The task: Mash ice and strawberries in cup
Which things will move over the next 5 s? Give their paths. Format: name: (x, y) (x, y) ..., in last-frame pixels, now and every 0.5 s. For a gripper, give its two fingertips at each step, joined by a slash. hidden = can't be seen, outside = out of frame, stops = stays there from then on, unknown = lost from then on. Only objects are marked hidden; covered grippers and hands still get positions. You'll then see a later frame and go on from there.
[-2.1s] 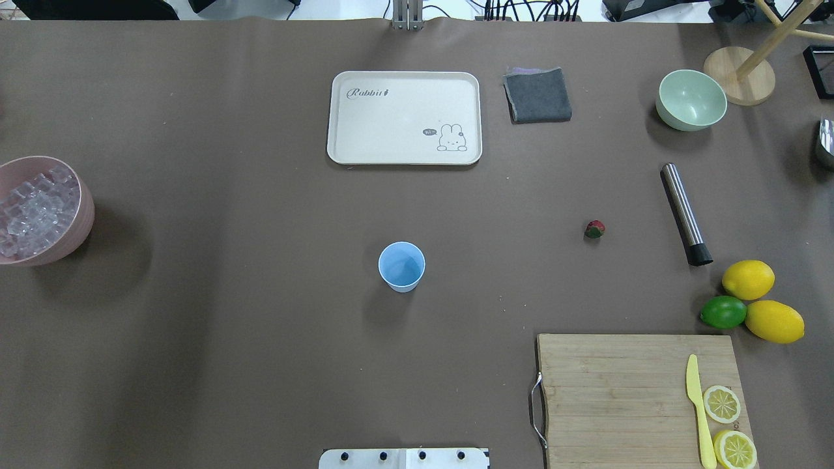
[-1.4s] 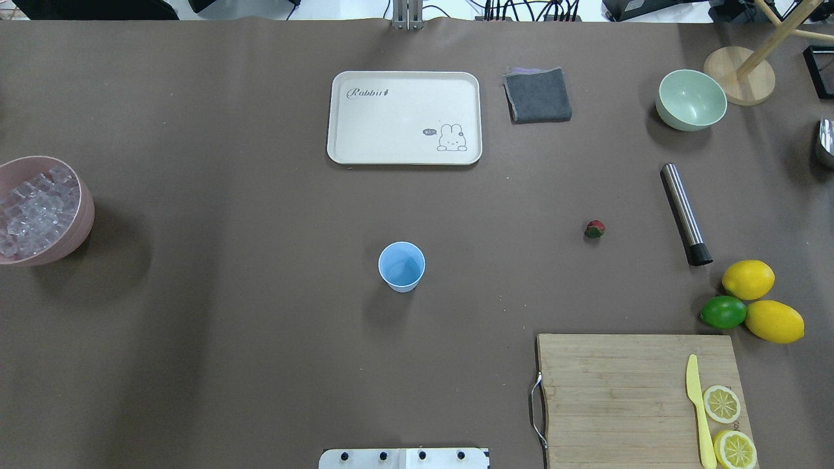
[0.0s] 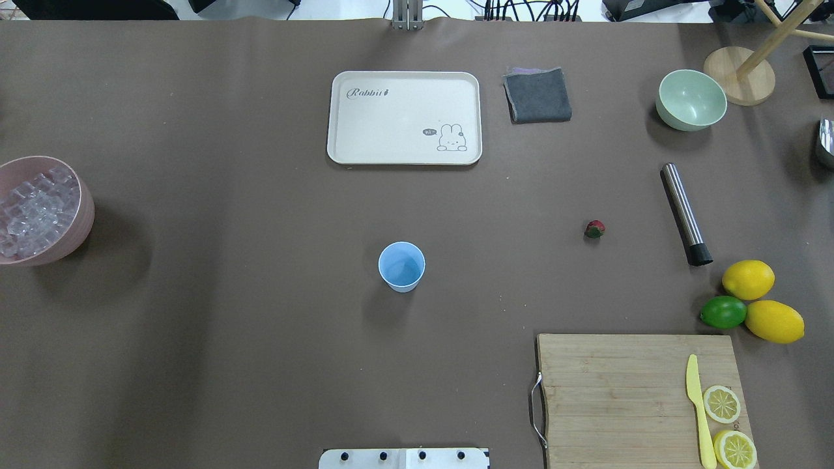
robot's left gripper: outside outside outside outside outside outside outside/(5, 226) outside/(14, 231) (5, 207)/(22, 234) stops

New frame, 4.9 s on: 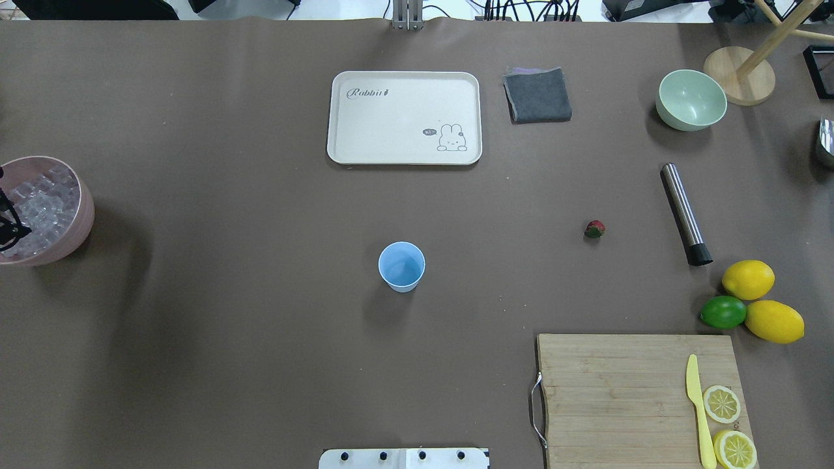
clear ice cube: (27, 231) (24, 229) (37, 209) (60, 179) (82, 149) (185, 178) (298, 215) (397, 249) (405, 267) stops
robot's left gripper: (9, 207)/(25, 232) (9, 219)/(17, 231) (18, 217)/(24, 227) (10, 194)/(17, 204) (59, 148)/(68, 156) (203, 165)/(215, 170) (329, 219)/(342, 223) (376, 251)/(389, 254) (384, 263)/(399, 267) (360, 239)/(403, 248) (262, 182)/(302, 198)

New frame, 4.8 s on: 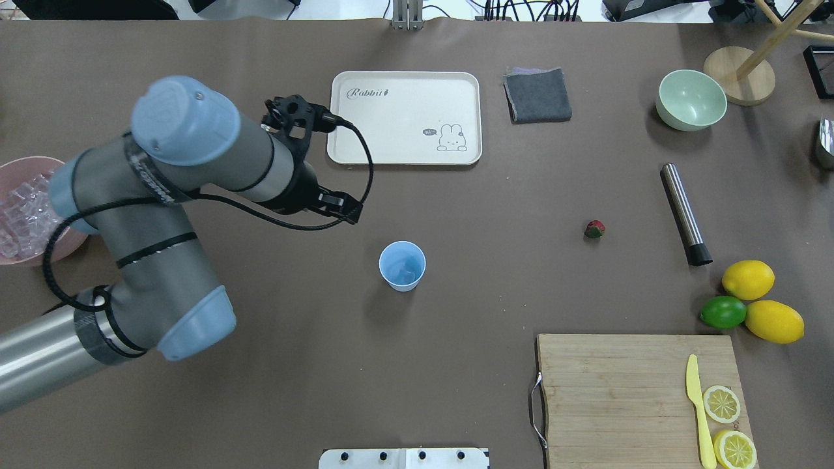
robot's left gripper: (309, 204)/(352, 217) (181, 159)/(218, 179) (62, 175)/(105, 189) (2, 200)/(53, 202) outside/(45, 206) outside/(49, 207) (6, 207)/(55, 206) (15, 204)/(63, 201) (20, 208)/(68, 204) (19, 210)/(64, 207) (36, 209)/(60, 206)

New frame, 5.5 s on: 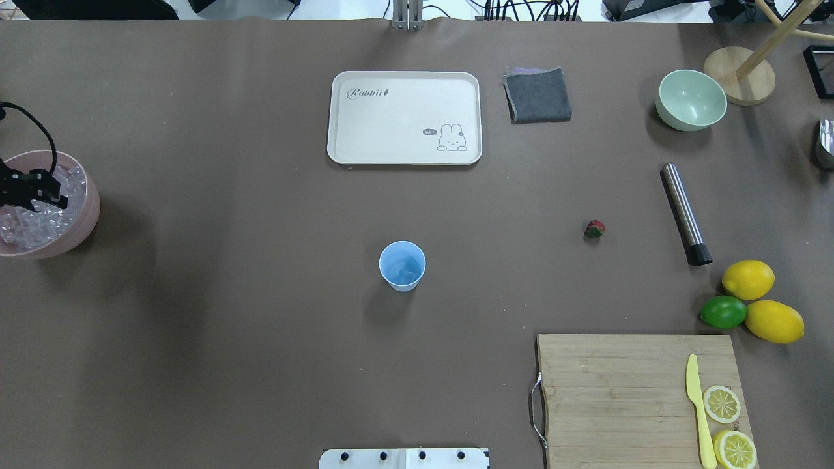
clear ice cube: (47, 207) (36, 185) (104, 165) (235, 179) (341, 219) (387, 244) (398, 263) (399, 270) stops
robot's left gripper: (42, 206)/(65, 203) (28, 191)/(51, 188) (78, 152)/(103, 150) (231, 179)/(256, 178) (347, 225)/(372, 223) (379, 243)/(404, 242) (385, 256)/(414, 255) (361, 238)/(414, 236) (256, 206)/(309, 207) (167, 197)/(221, 199) (155, 194)/(210, 196)
robot's right gripper: outside outside outside outside outside outside outside outside (748, 171)/(796, 167) (622, 205)/(670, 199) (586, 229)/(628, 224)

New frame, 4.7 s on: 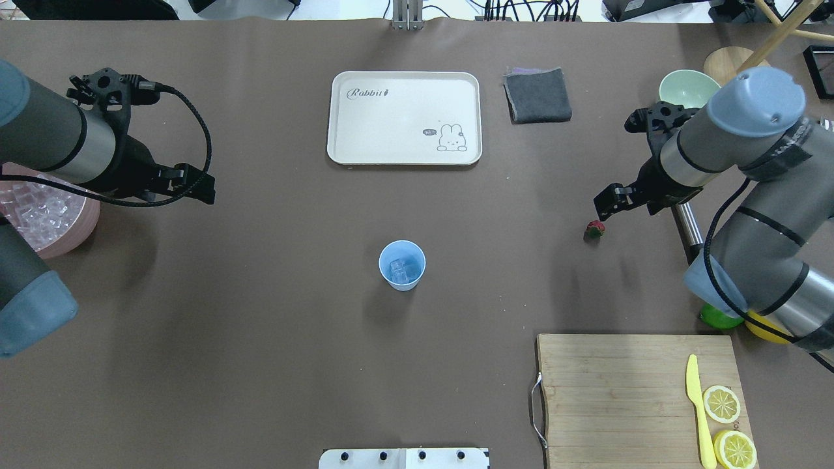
red strawberry: (594, 229) (594, 229) (594, 229) (575, 218) (538, 198) (488, 210) (430, 243) (397, 264) (398, 269) stops
robot's left gripper: (158, 195)/(212, 197) (155, 194)/(210, 196) (156, 193)/(210, 196) (154, 193)/(209, 196) (95, 174)/(150, 184) outside/(27, 171) outside outside outside outside outside
robot's right gripper: (602, 217)/(648, 211) (582, 229)/(623, 224) (577, 230)/(613, 225) (581, 229)/(596, 227) (542, 198)/(558, 197) (453, 197)/(471, 196) (393, 249)/(412, 247) (386, 263)/(404, 262) (384, 244)/(433, 243) (507, 186)/(558, 185) (629, 165)/(678, 162)

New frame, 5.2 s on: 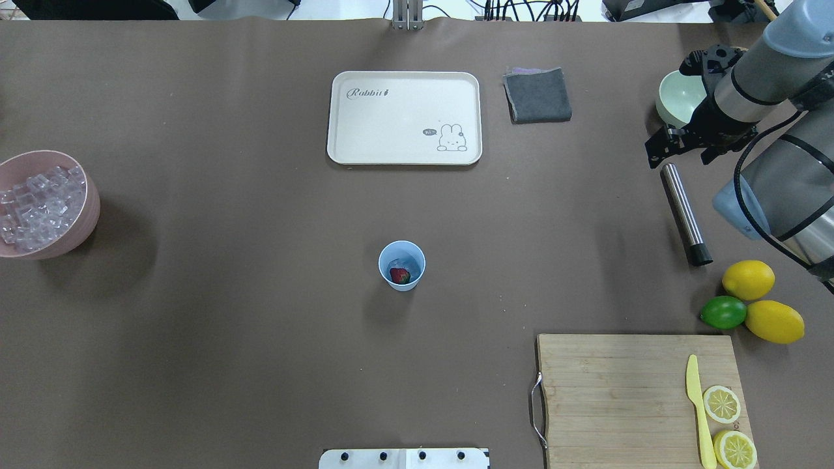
steel muddler with black tip: (685, 214) (685, 214) (685, 214) (683, 212) (643, 200) (557, 178) (472, 156) (421, 160) (388, 177) (403, 222) (410, 232)
robot's right gripper: (649, 167)/(697, 163) (659, 175)/(704, 171) (653, 188)/(690, 184) (656, 195)/(679, 192) (656, 172)/(668, 171) (591, 149)/(604, 145) (456, 129)/(472, 124) (383, 121)/(400, 115) (373, 146)/(389, 141) (389, 191)/(405, 185) (400, 205)/(415, 199)

